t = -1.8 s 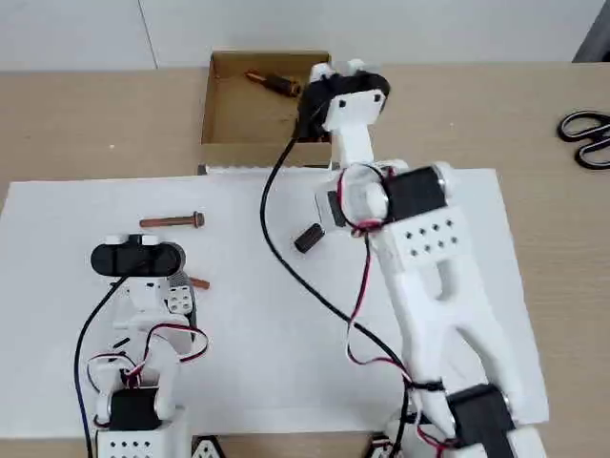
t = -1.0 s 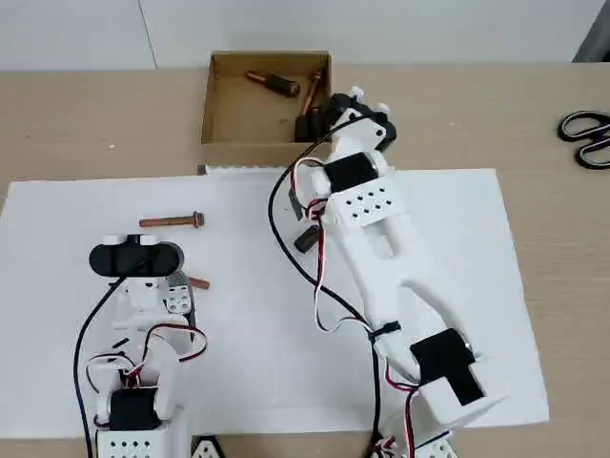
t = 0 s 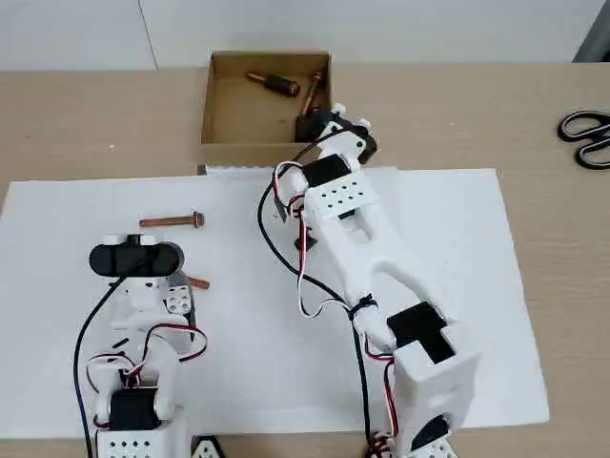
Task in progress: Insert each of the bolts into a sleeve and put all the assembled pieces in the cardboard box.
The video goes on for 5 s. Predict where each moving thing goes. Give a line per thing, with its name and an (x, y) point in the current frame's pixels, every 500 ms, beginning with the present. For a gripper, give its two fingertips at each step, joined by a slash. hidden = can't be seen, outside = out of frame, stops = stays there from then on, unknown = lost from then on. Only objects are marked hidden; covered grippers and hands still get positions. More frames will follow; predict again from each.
black sleeve: (308, 238) (309, 241) (310, 244) (318, 223) hidden hidden (405, 159) (415, 230) (427, 264) (433, 274) (433, 276)
left gripper: (168, 250)/(178, 249) (168, 250)/(178, 249) (168, 250)/(178, 249) (168, 250)/(178, 249) (168, 250)/(178, 249) (168, 250)/(178, 249) (151, 249)/(162, 248) (141, 228)/(154, 227) (147, 205)/(159, 218) (157, 198)/(164, 223) (165, 202)/(169, 227)
right gripper: (284, 221)/(321, 245) (286, 232)/(322, 251) (299, 235)/(319, 253) (309, 214)/(325, 232) (329, 185)/(347, 198) (351, 155)/(372, 162) (393, 165)/(417, 168) (402, 233)/(428, 236) (414, 266)/(439, 271) (420, 276)/(445, 281) (419, 278)/(445, 282)

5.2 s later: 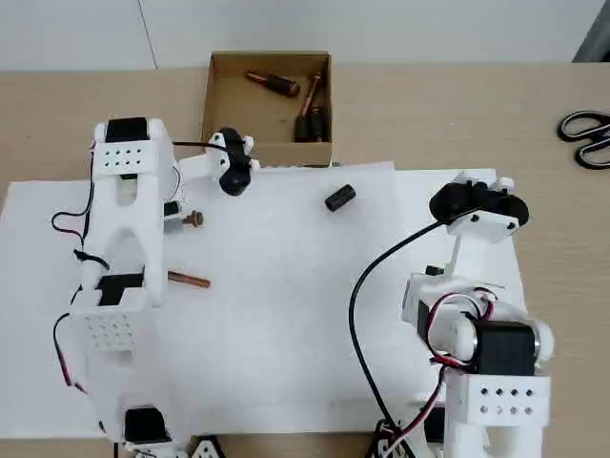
black sleeve: (433, 276) (433, 276) (433, 276) (433, 276) (429, 276) (410, 279) (371, 275) (327, 269) hidden hidden hidden
copper bolt: (172, 220) (172, 218) (173, 215) (176, 211) (178, 203) (169, 184) (177, 190) (188, 203) (209, 219) (230, 236) (233, 236)
left gripper: (169, 205)/(172, 229) (172, 207)/(175, 226) (176, 207)/(178, 222) (179, 204)/(181, 217) (179, 197)/(182, 209) (170, 177)/(176, 187) (172, 177)/(184, 182) (176, 183)/(194, 181) (194, 203)/(212, 198) (213, 222)/(229, 214) (215, 221)/(231, 212)
right gripper: (419, 278)/(445, 282) (419, 278)/(445, 282) (419, 278)/(445, 282) (419, 278)/(445, 282) (416, 279)/(441, 282) (397, 283)/(423, 282) (358, 278)/(383, 272) (314, 271)/(338, 260) (289, 278)/(312, 265) (265, 284)/(286, 269) (263, 286)/(284, 270)

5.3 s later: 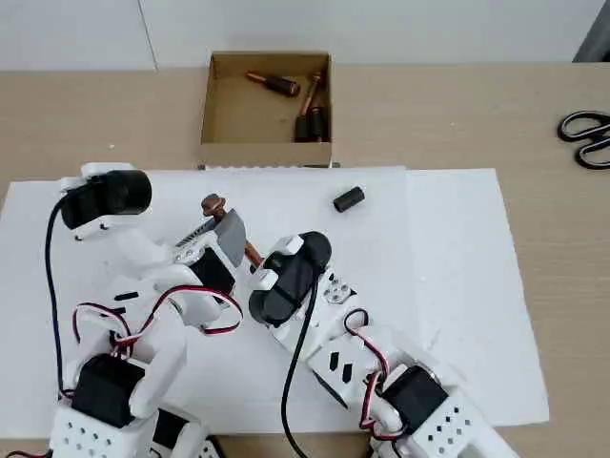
black sleeve: hidden hidden hidden hidden hidden hidden hidden (325, 211) (310, 107) (272, 84) (250, 90)
copper bolt: (235, 236) (241, 245) (248, 262) (252, 274) (259, 277) (269, 278) (272, 277) hidden hidden hidden (242, 94)
left gripper: (216, 220)/(233, 211) (223, 234)/(240, 225) (232, 255)/(253, 247) (236, 267)/(257, 261) (239, 273)/(261, 269) (226, 262)/(257, 259) (193, 250)/(227, 247) (173, 269)/(186, 271) (182, 285)/(194, 287) (185, 290)/(197, 292) (185, 290)/(197, 292)
right gripper: (262, 286)/(283, 271) (260, 287)/(281, 271) (260, 287)/(281, 272) (255, 290)/(276, 275) (257, 289)/(278, 274) (262, 287)/(283, 272) (276, 265)/(298, 252) (312, 213)/(336, 203) (299, 113)/(321, 102) (265, 92)/(282, 77) (260, 96)/(290, 67)

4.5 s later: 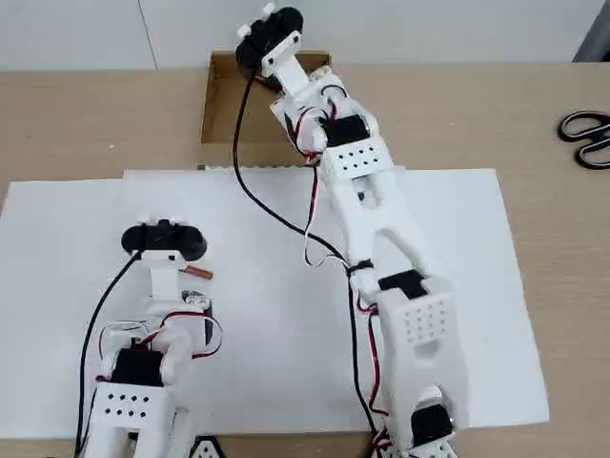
black sleeve: (272, 84) (250, 90) (252, 97) stops
right gripper: (265, 92)/(282, 77) (260, 96)/(290, 67) (284, 110)/(315, 87) (314, 149)/(347, 145) (336, 172)/(370, 182) (337, 174)/(371, 185) (338, 177)/(372, 189) (339, 179)/(373, 193) (340, 184)/(374, 199) (340, 189)/(375, 205) (341, 193)/(375, 210)

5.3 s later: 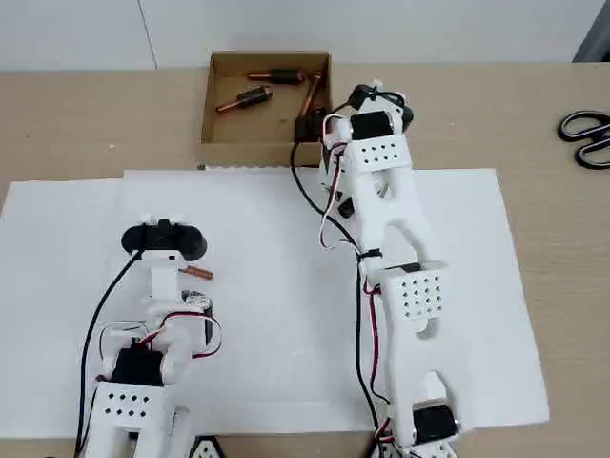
black sleeve: (352, 205) (338, 201) (340, 201) (345, 202) (351, 203) hidden hidden hidden hidden (464, 300) (461, 306)
left gripper: (185, 290)/(197, 292) (185, 290)/(197, 292) (185, 290)/(197, 292) (185, 290)/(197, 292) (185, 290)/(197, 292) (185, 290)/(197, 292) (185, 290)/(197, 292) (163, 265)/(174, 265) (140, 242)/(151, 242) (125, 229)/(135, 229) (135, 245)/(147, 245)
right gripper: (339, 195)/(375, 210) (326, 196)/(358, 206) (328, 197)/(355, 205) (334, 198)/(358, 204) (340, 199)/(364, 205) (339, 172)/(363, 177) (365, 131)/(389, 136) (436, 191)/(459, 200) (458, 256)/(481, 269) (450, 298)/(474, 312) (446, 304)/(472, 319)

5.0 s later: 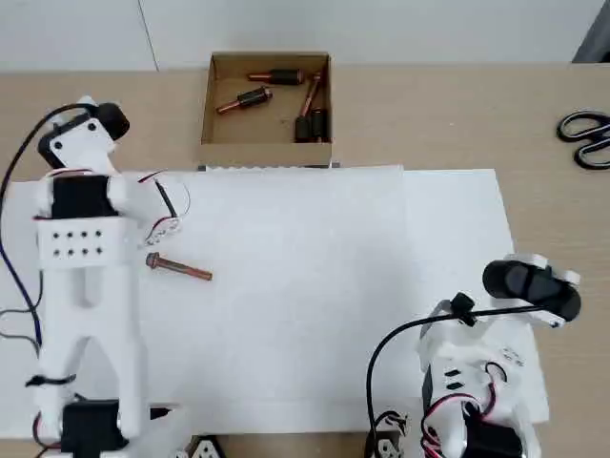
black sleeve: (461, 306) (461, 306) (461, 306) (461, 306) (461, 306) (461, 306) (457, 298) (431, 287) (420, 290) (405, 288) hidden
copper bolt: (180, 267) (180, 267) (180, 267) (180, 267) (177, 267) (169, 272) (175, 230) (166, 191) (142, 208) (149, 258) (169, 259)
left gripper: (133, 242)/(146, 243) (152, 278)/(163, 276) (154, 278)/(170, 270) (156, 278)/(177, 263) (156, 278)/(179, 260) (157, 274)/(171, 264) (162, 229)/(175, 221) (149, 182)/(165, 175) (130, 204)/(151, 195) (139, 255)/(161, 243) (160, 253)/(180, 243)
right gripper: (446, 304)/(472, 319) (446, 304)/(472, 319) (446, 304)/(472, 319) (446, 304)/(472, 319) (446, 304)/(472, 319) (446, 304)/(472, 319) (441, 293)/(469, 304) (414, 284)/(444, 288) (404, 289)/(433, 288) (393, 290)/(419, 283) (316, 297)/(340, 284)

